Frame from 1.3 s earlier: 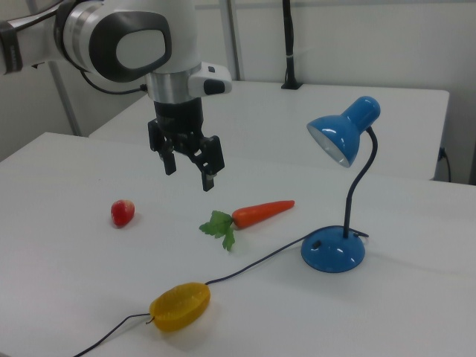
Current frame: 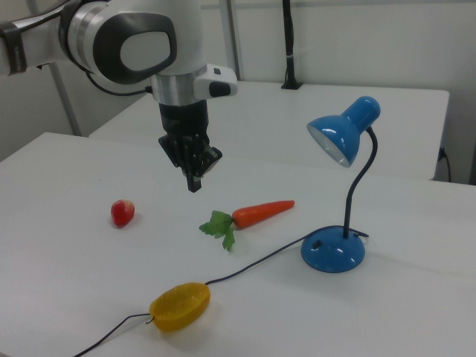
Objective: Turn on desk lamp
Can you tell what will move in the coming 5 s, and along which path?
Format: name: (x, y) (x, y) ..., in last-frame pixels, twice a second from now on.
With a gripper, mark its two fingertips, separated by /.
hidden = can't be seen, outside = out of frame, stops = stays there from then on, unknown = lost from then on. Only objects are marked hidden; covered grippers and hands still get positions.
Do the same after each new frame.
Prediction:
black two-finger gripper: (190, 188)/(195, 190) (216, 189)/(220, 189) (241, 202)/(246, 201) (265, 218)/(271, 216) (290, 234)/(296, 231) (306, 237)/(312, 233) (317, 238)/(323, 234) (320, 244)/(325, 241) stops

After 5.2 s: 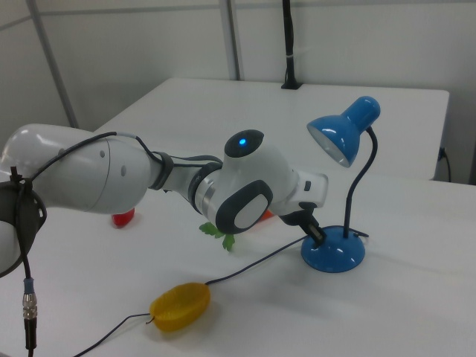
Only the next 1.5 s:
black two-finger gripper: (319, 244)/(324, 239) (320, 243)/(325, 239) (302, 237)/(307, 233) (260, 223)/(264, 220)

